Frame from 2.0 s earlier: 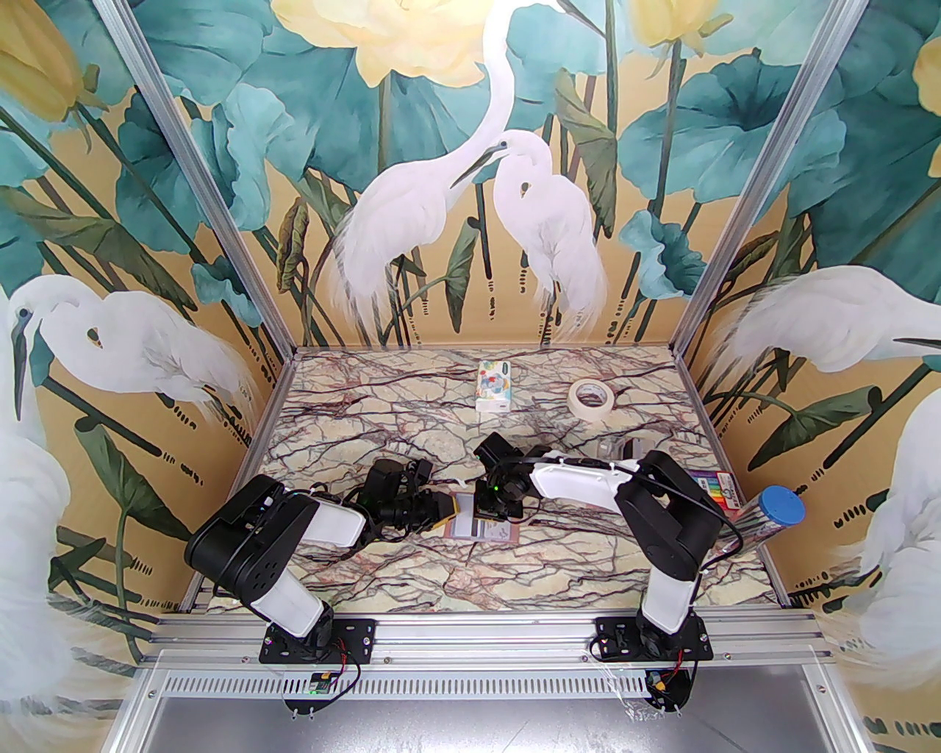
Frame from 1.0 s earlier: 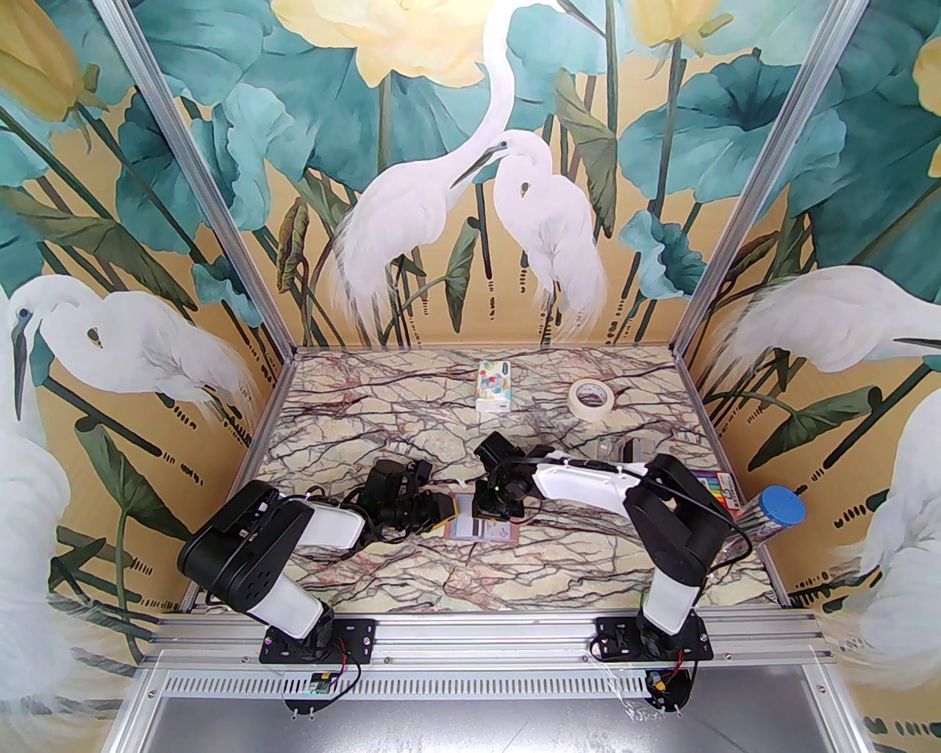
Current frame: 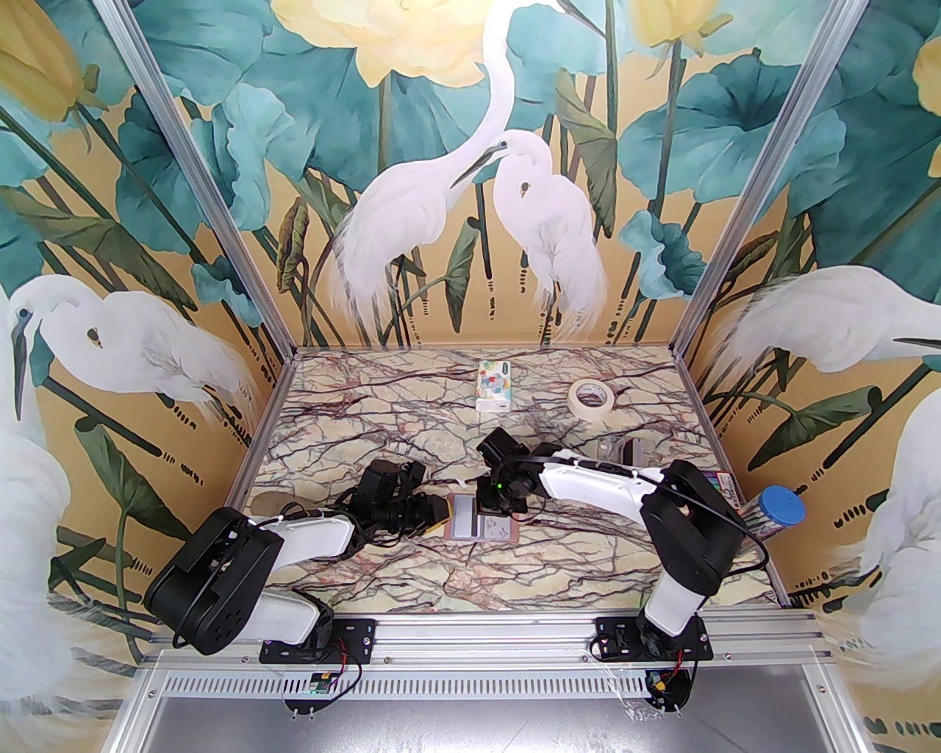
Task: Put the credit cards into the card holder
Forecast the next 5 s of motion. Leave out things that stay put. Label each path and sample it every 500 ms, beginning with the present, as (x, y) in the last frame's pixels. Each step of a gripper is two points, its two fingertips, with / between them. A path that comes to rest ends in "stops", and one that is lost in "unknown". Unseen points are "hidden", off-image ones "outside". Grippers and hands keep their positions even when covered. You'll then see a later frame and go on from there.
left gripper: (448, 516)/(447, 521) (448, 516)/(447, 521) (448, 516)/(447, 521) (449, 516)/(448, 521) (454, 513)/(453, 517) (462, 507)/(460, 512) (462, 509)/(460, 513) (462, 512)/(460, 516) stops

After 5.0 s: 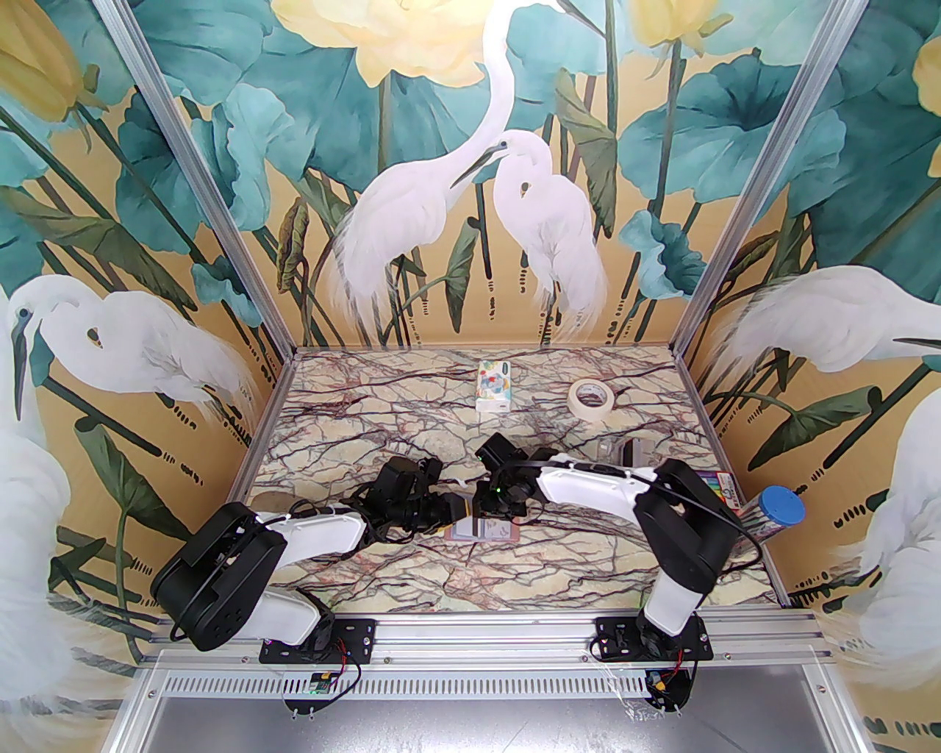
white card with black stripe: (468, 516) (480, 516) (492, 516) stops
left gripper: (469, 512)/(468, 516) (484, 510)/(482, 514) (498, 508)/(497, 512) (488, 502)/(487, 506) (474, 506)/(473, 510) (470, 512)/(468, 517) stops
right gripper: (476, 512)/(476, 516) (497, 507)/(497, 512) (517, 503)/(517, 507) (521, 500)/(521, 504) (504, 502)/(504, 507) (490, 510)/(490, 514) (494, 499)/(494, 504) (523, 480)/(526, 484) (576, 466)/(587, 468) (620, 455)/(637, 457) (623, 458)/(637, 459)

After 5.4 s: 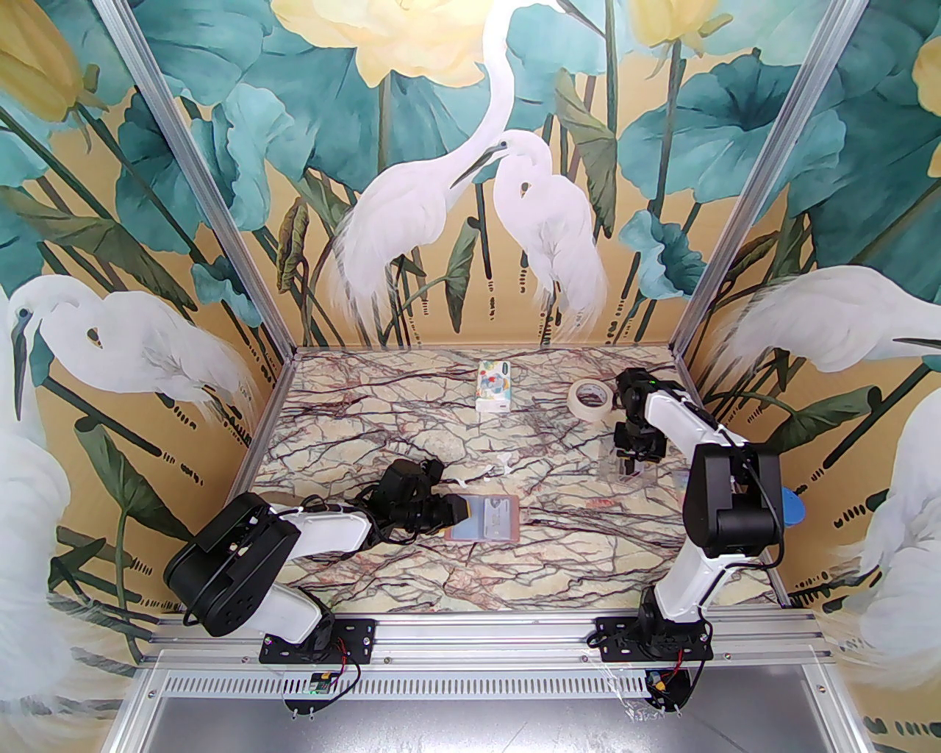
black card: (629, 459) (633, 460) (637, 461) (640, 462) (640, 462) (642, 462) (647, 463) (648, 463) (647, 459) (624, 439) (574, 435)
clear plastic card stand: (628, 460) (632, 462) (637, 465) (638, 465) (638, 465) (640, 465) (644, 467) (648, 468) stops
right gripper: (625, 459)/(637, 460) (629, 459)/(639, 460) (633, 459)/(642, 460) (635, 459)/(644, 460) (637, 461)/(644, 461) (640, 462)/(645, 462) (644, 462)/(648, 462) (645, 460)/(650, 460) (644, 455)/(649, 455) (624, 436)/(628, 439) (579, 434)/(580, 438)

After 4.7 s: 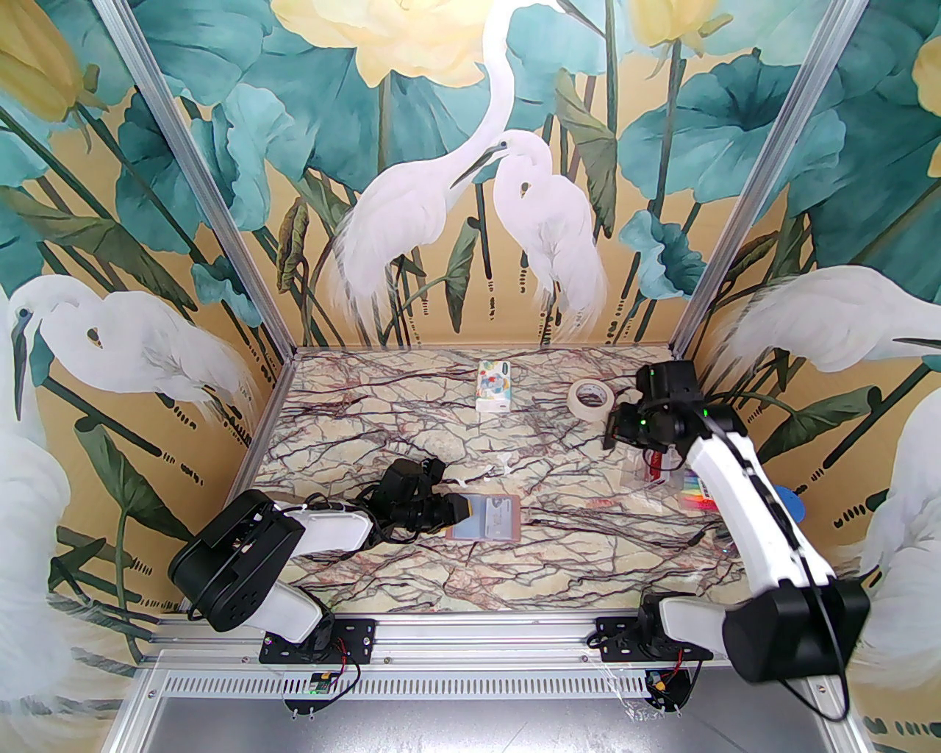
black card: (610, 429) (550, 438) (522, 468) (506, 498) (496, 512) (493, 511) stops
right gripper: (612, 426)/(615, 431) (557, 438)/(557, 443) (530, 469)/(530, 474) (514, 496)/(514, 500) (504, 507)/(504, 512) (500, 506)/(500, 511) stops

